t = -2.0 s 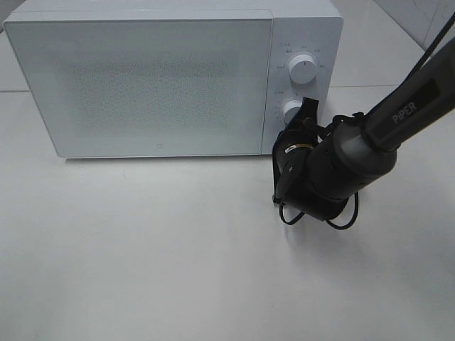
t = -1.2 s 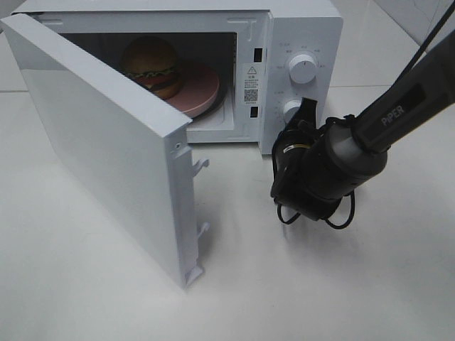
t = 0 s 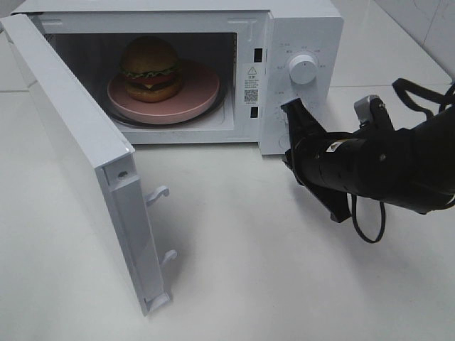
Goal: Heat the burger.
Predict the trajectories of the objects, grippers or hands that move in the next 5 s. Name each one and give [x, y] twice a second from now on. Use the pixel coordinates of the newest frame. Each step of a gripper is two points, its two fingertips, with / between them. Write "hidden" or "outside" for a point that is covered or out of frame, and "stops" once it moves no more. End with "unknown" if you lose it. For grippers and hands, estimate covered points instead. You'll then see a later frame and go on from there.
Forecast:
right gripper: [285, 155]/[288, 161] [276, 161]/[275, 184] [271, 154]/[278, 191] [267, 143]/[284, 192] [262, 124]/[287, 181] [240, 107]/[263, 165] [214, 99]/[236, 161] [191, 91]/[210, 156] [177, 86]/[188, 143] [169, 88]/[174, 140] [167, 97]/[171, 135]

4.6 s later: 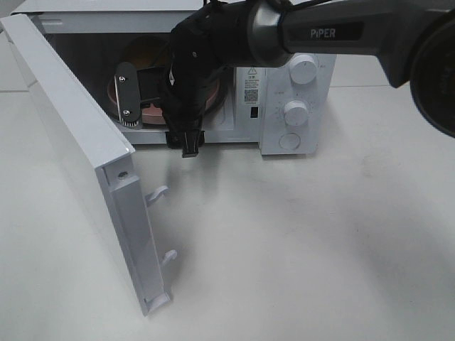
pink plate: [164, 91] [164, 91] [166, 89] [170, 86] [172, 90] [168, 98] [169, 106] [188, 123] [224, 129] [277, 151] [333, 177]
burger: [151, 70] [151, 70] [153, 68] [158, 66] [160, 69] [156, 75] [155, 81] [170, 97] [206, 98] [255, 115] [306, 137]
right gripper: [168, 89]/[171, 140] [167, 99]/[171, 133] [167, 104]/[171, 124] [169, 105]/[171, 115] [173, 108]/[175, 118] [180, 118]/[183, 127] [192, 128]/[195, 137] [218, 147]/[221, 156] [256, 165]/[259, 174] [310, 193]/[316, 206] [368, 224]/[377, 241]

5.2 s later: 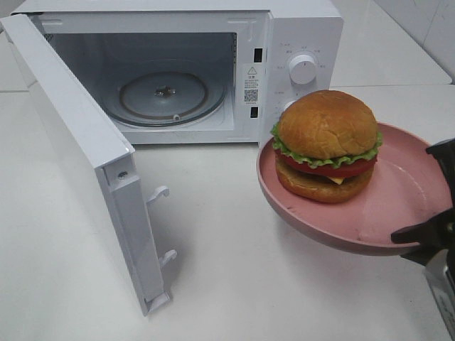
pink plate: [355, 188] [405, 178] [454, 169] hidden hidden hidden hidden [454, 247] stops
burger: [326, 146] [391, 141] [454, 135] hidden hidden hidden hidden hidden hidden hidden hidden
right gripper: [392, 237]/[402, 255] outside outside outside [454, 240]/[454, 252] [454, 250]/[453, 264] [446, 257]/[443, 275] [438, 252]/[424, 281] [439, 231]/[434, 270] outside outside

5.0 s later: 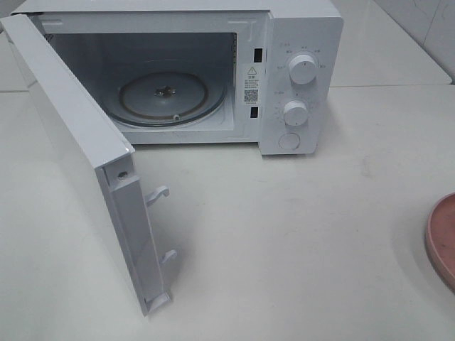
white microwave door: [82, 159] [82, 159] [82, 159] [82, 159] [82, 159] [82, 159] [82, 159] [82, 159] [82, 159] [82, 159] [96, 150]

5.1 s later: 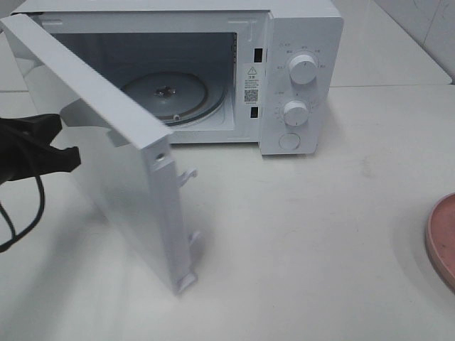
white microwave door: [100, 148] [145, 103] [148, 94] [148, 92] [148, 90] stops
left gripper: [55, 119]/[60, 123] [131, 109]/[137, 112] [173, 75]/[179, 77] [204, 54]/[211, 56] [219, 53]/[225, 56] [223, 47]/[229, 49] [223, 58]/[230, 61] [226, 80]/[233, 83] [228, 101]/[236, 106] [144, 129]/[151, 134] [17, 161]/[20, 166]

